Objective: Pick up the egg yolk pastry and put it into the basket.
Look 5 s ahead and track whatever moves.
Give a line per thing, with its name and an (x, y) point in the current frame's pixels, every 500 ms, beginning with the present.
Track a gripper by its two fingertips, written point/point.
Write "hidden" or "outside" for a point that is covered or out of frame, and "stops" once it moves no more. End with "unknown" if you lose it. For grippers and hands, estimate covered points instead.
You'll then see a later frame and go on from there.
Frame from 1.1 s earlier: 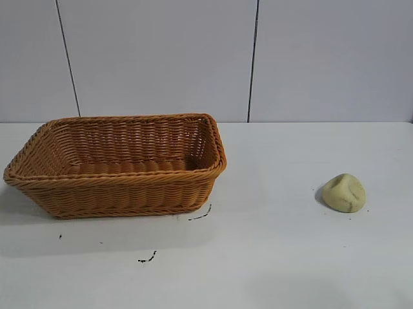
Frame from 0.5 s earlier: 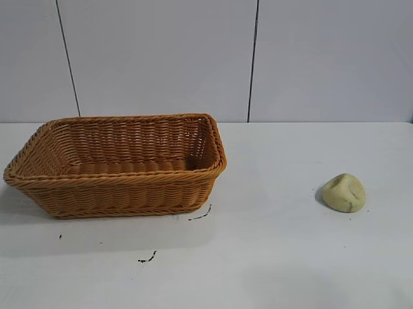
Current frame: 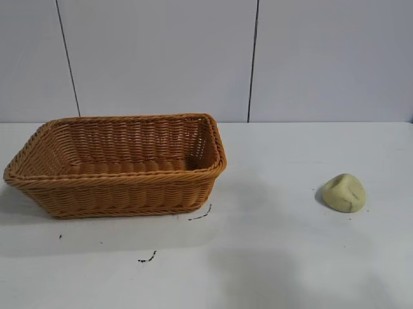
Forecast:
pale yellow egg yolk pastry: (344, 193) (344, 193) (344, 193) (345, 193) (349, 184) (352, 126) (306, 59) (178, 67) (128, 128) (131, 166) (132, 167)
robot's right gripper: outside outside (347, 143)/(388, 143) (328, 188)/(365, 187) (335, 194)/(352, 194) (347, 125)/(357, 125) (296, 51)/(306, 51) (164, 68)/(174, 68) (117, 141)/(127, 140) (110, 159)/(141, 153) (146, 97)/(182, 93)

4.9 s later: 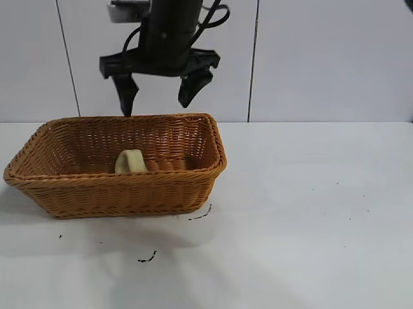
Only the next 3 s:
robot's right gripper: (132, 108)/(168, 103) (262, 85)/(293, 83) (331, 82)/(365, 82) (389, 116)/outside outside outside outside

